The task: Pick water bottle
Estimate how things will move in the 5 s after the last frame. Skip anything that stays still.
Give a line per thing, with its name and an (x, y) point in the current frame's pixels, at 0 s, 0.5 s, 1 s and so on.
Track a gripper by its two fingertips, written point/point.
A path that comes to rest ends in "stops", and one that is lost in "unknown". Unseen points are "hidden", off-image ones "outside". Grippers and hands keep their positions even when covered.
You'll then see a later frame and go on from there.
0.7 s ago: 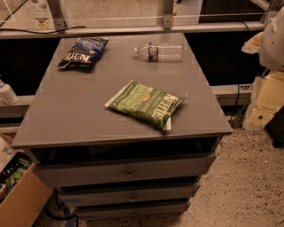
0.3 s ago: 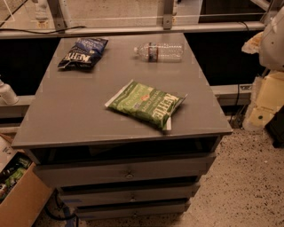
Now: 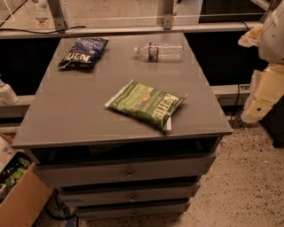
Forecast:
robot gripper: (248, 120)/(240, 43) (232, 97)/(226, 31) (208, 81)/(212, 24) (187, 73)/(203, 22) (182, 72)/(201, 23) (166, 67)/(191, 29) (153, 65)/(178, 33) (150, 64)/(173, 35) (147, 63)/(168, 37) (147, 63)/(164, 39) (151, 61)/(164, 42)

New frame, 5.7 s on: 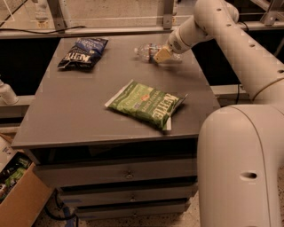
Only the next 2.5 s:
clear plastic water bottle: (160, 53) (158, 54) (158, 53) (159, 48) (157, 44) (154, 41)
robot gripper: (156, 60)/(164, 45) (155, 59)/(161, 47) (155, 57)/(160, 47) (156, 54)/(162, 43) (154, 51)/(161, 38) (152, 49)/(159, 35)

